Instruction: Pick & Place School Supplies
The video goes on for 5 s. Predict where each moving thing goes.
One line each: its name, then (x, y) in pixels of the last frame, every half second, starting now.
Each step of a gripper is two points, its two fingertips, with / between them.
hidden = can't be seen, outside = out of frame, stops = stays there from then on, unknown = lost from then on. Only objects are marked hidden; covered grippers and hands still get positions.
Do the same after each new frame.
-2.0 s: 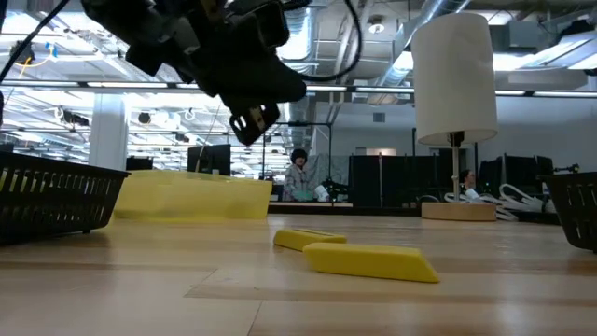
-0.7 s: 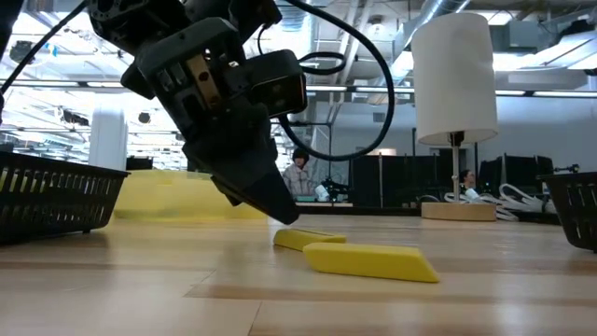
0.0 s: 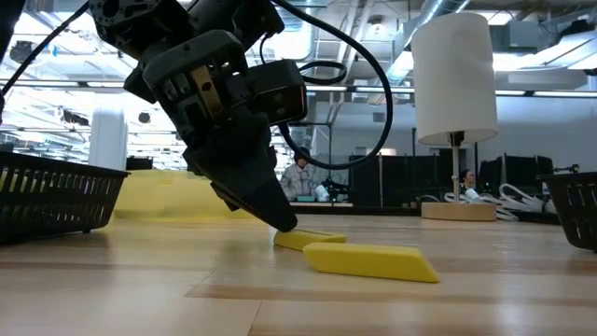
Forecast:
yellow eraser: (309, 240) (286, 236) (286, 236) (286, 236) (286, 236) (286, 236) (286, 236) (286, 236) (284, 236) (282, 234) (370, 179)
robot's left gripper: (290, 227)/(290, 227) (259, 252)/(259, 252) (246, 257)/(246, 257) (209, 209)/(209, 209) (256, 120)/(244, 115) (264, 141)/(233, 142) (306, 177)/(273, 183) (289, 185)/(245, 190) (294, 233)/(250, 241) (283, 232)/(264, 235) (352, 178)/(349, 178)

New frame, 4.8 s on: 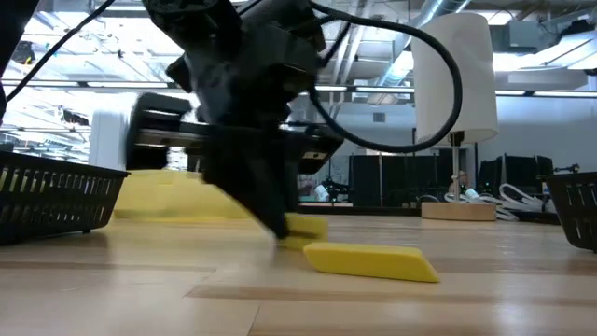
yellow eraser: (301, 231) (474, 100) (568, 108) (581, 97) (593, 112) hidden hidden hidden hidden hidden hidden
robot's left gripper: (293, 230)/(288, 231) (455, 102)/(454, 101) (563, 101)/(564, 100) (587, 82)/(588, 80) outside outside (590, 106)/outside (360, 107)/(354, 94) (340, 65)/(339, 61) (337, 116)/(337, 116) (377, 169)/(377, 169)

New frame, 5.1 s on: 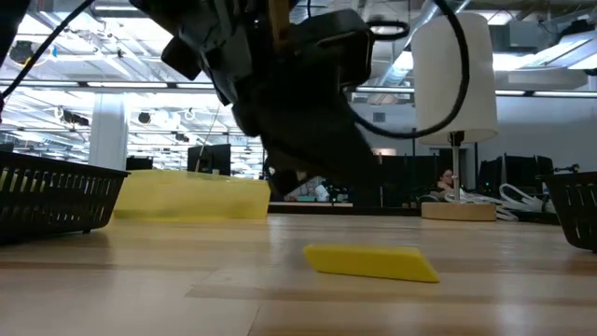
yellow eraser: (370, 261) (370, 261) (370, 261) (368, 257) (377, 255) (425, 269) stops
robot's left gripper: (377, 177)/(377, 177) (363, 197)/(363, 197) (353, 238)/(353, 238) (349, 250)/(349, 250) (351, 243)/(351, 243) (401, 181)/(401, 181) (399, 184)/(399, 184) (394, 233)/(394, 233) (410, 214)/(410, 214) (406, 229)/(406, 229) (387, 261)/(387, 261)

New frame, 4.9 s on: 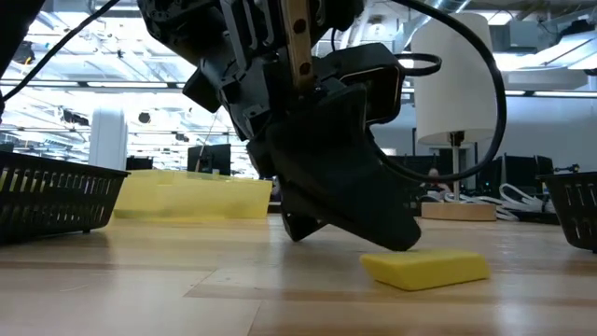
yellow eraser: (425, 269) (422, 261) (424, 261) (429, 265) (434, 269) (437, 271) (437, 271) (437, 271) (421, 253) stops
robot's left gripper: (395, 253)/(395, 253) (368, 293)/(368, 293) (358, 315)/(358, 315) (362, 308)/(362, 308) (382, 259)/(382, 259) (415, 192)/(415, 192) (412, 257)/(412, 257) (380, 313)/(380, 313) outside (337, 326)/(337, 326) (359, 168)/(359, 168)

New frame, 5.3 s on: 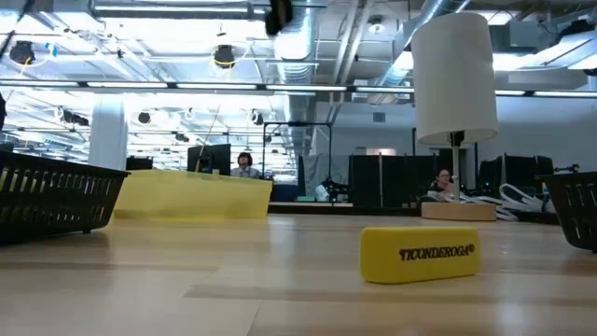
yellow eraser: (420, 255) (420, 255) (420, 255) (420, 255) (420, 255) (415, 252) (424, 218) (445, 165) (498, 131) (558, 130) hidden
robot's right gripper: outside outside (435, 84)/(382, 120) (481, 169)/(411, 197) (471, 230)/(409, 246) (447, 261)/(397, 270) (400, 262)/(395, 263) (372, 181)/(370, 183) (541, 114)/(539, 118) outside outside

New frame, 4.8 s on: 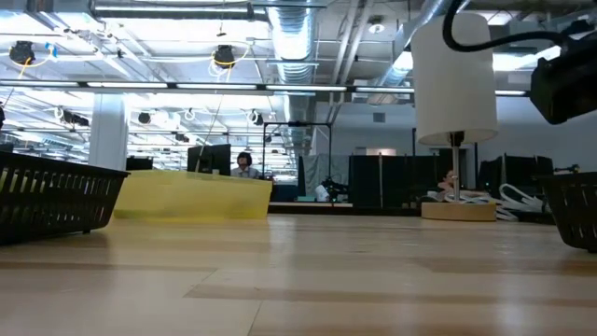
robot's left gripper: outside outside outside outside outside (158, 65)/(150, 49) (141, 61)/(127, 42) (141, 119)/(130, 103) (140, 124)/(130, 109) (132, 11)/outside (130, 10)/outside
robot's right gripper: outside outside outside outside outside (512, 6)/(481, 42) (499, 74)/(474, 95) (538, 72)/(497, 100) (536, 65)/(494, 95) (533, 41)/(492, 73) (527, 44)/(489, 75)

